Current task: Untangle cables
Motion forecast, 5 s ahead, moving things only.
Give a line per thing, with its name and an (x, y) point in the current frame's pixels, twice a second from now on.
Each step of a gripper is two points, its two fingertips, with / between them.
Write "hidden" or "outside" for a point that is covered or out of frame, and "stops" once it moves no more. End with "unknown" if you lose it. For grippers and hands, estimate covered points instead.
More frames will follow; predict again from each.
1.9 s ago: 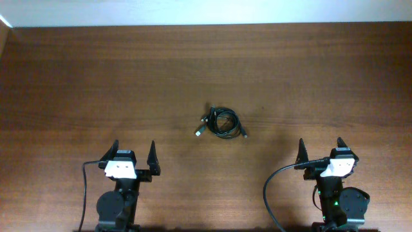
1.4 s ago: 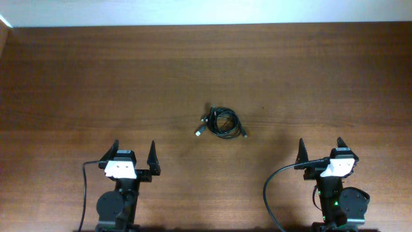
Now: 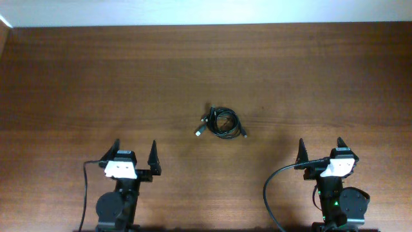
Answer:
robot's left gripper: (118, 140)/(152, 141) (125, 129)/(163, 142) (138, 110)/(171, 123) (154, 113)/(182, 113) (160, 109)/(186, 109) (160, 106)/(186, 106) (158, 109)/(184, 106) (153, 115)/(180, 109) (149, 115)/(177, 109) stops
robot's right gripper: (303, 140)/(338, 139) (303, 140)/(338, 139) (303, 140)/(338, 139) (302, 139)/(337, 137) (290, 160)/(321, 137) (292, 134)/(317, 124) (266, 123)/(282, 129) (230, 116)/(246, 124) (232, 116)/(246, 122) (231, 119)/(237, 120) (233, 117)/(233, 117)

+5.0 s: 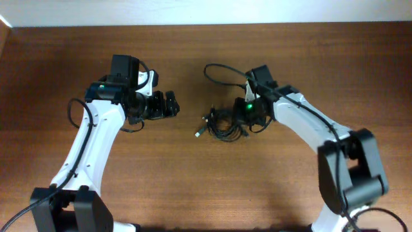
tangled black cables: (223, 124) (206, 113) (205, 118) (206, 121) (212, 115) (208, 125) (191, 144) (191, 144) (191, 144) (191, 144) (232, 124)
robot's left gripper: (149, 115)/(177, 109) (167, 116)/(192, 109) (181, 117)/(199, 115) (158, 116)/(172, 114) (170, 115)/(193, 113) (178, 115)/(197, 112) (164, 117)/(180, 114) (169, 130)/(185, 128) (185, 149)/(200, 146) (191, 151)/(192, 151) (227, 120)/(227, 120)
robot's right gripper: (233, 117)/(233, 117) (217, 103)/(217, 103) (215, 104)/(216, 104) (229, 111)/(230, 111) (228, 107)/(229, 107) (206, 106)/(206, 106) (252, 100)/(252, 100) (261, 104)/(272, 109) (251, 109)/(265, 115) stops

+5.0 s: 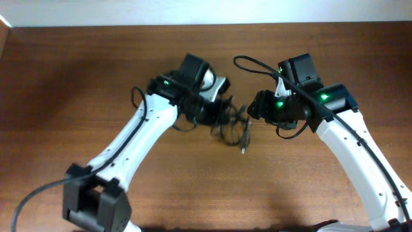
tangled black cables: (232, 124) (237, 87) (237, 97) (234, 110) (239, 110) (248, 111) (253, 114) (215, 120) (193, 120) (250, 112) (230, 117)
robot's left gripper: (227, 120)/(227, 120) (248, 101)/(248, 101) (248, 105)/(248, 105) (236, 96)/(236, 96) (237, 90)/(237, 90) (241, 93)/(241, 93) (223, 87)/(223, 87) (160, 96)/(160, 96) (201, 87)/(201, 87) (232, 72)/(232, 72) (231, 70)/(231, 70)
robot's right gripper: (249, 110)/(266, 117) (239, 94)/(255, 100) (280, 99)/(282, 99) (247, 82)/(259, 86) (243, 89)/(254, 91) (256, 97)/(269, 102) (278, 108)/(292, 114) (283, 109)/(297, 115) (262, 102)/(279, 109) (258, 102)/(277, 110) (259, 103)/(278, 111)

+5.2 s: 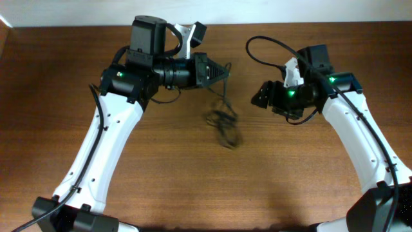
tangled black cables: (224, 119) (243, 119) (248, 118) (231, 116) (219, 110) (236, 107) (254, 104) (272, 103) (184, 117) (228, 105) (271, 113)
robot's left gripper: (225, 72)/(225, 72) (231, 67)/(231, 67) (244, 70)/(244, 70) (230, 74)/(230, 74) (235, 73)/(235, 73) (245, 68)/(245, 68) (248, 78)/(248, 78) (215, 62)/(215, 62) (147, 85)/(147, 85) (222, 71)/(222, 71) (247, 67)/(247, 67)
robot's right gripper: (253, 101)/(272, 109) (240, 98)/(255, 104) (257, 100)/(273, 106) (257, 95)/(274, 102) (242, 97)/(260, 98) (245, 100)/(264, 101) (258, 96)/(278, 102) (294, 105)/(315, 115) (304, 106)/(325, 116) (277, 99)/(298, 107) (268, 97)/(286, 104)

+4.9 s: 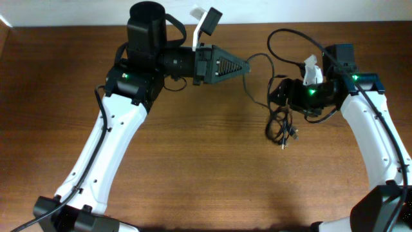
tangled black cables: (277, 115) (235, 95) (236, 110) (235, 109) (236, 108) (240, 108) (245, 108) (239, 116) (233, 123) (232, 124) (237, 124)
robot's left gripper: (246, 66)/(246, 66) (249, 56)/(249, 56) (249, 52)/(249, 52) (250, 47)/(250, 47) (250, 45)/(250, 45) (202, 29)/(202, 29) (159, 63)/(159, 63) (134, 83)/(152, 69) (180, 95)/(199, 89) (225, 124)/(241, 124) (241, 128)/(241, 128)
robot's right gripper: (270, 97)/(289, 105) (255, 103)/(273, 108) (251, 101)/(268, 106) (246, 106)/(262, 111) (261, 119)/(261, 119) (296, 125)/(297, 125) (312, 129)/(312, 129) (304, 125)/(307, 127) (279, 112)/(302, 127) stops

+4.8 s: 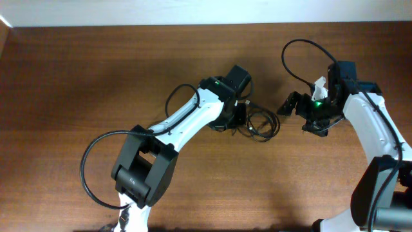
tangled black cables: (232, 124) (245, 122) (251, 119) (245, 111) (236, 103) (234, 104) (233, 105) (234, 106) (224, 114) (214, 115) (214, 112)
robot's left gripper: (233, 125)/(234, 125) (255, 111)/(255, 111) (263, 94)/(263, 94) (209, 65)/(209, 65) (168, 58)/(168, 58) (151, 61)/(151, 61) (149, 62)/(149, 62) (155, 66)/(155, 66) (150, 58)/(150, 58) (164, 54)/(164, 54) (207, 54)/(207, 54)
robot's right gripper: (279, 112)/(302, 127) (270, 115)/(293, 127) (267, 116)/(276, 120) (283, 121)/(284, 122) (269, 114)/(272, 115) (267, 114)/(275, 118) (267, 113)/(290, 125) (272, 112)/(299, 127) (258, 107)/(281, 118) (258, 98)/(280, 104) (247, 100)/(269, 104)

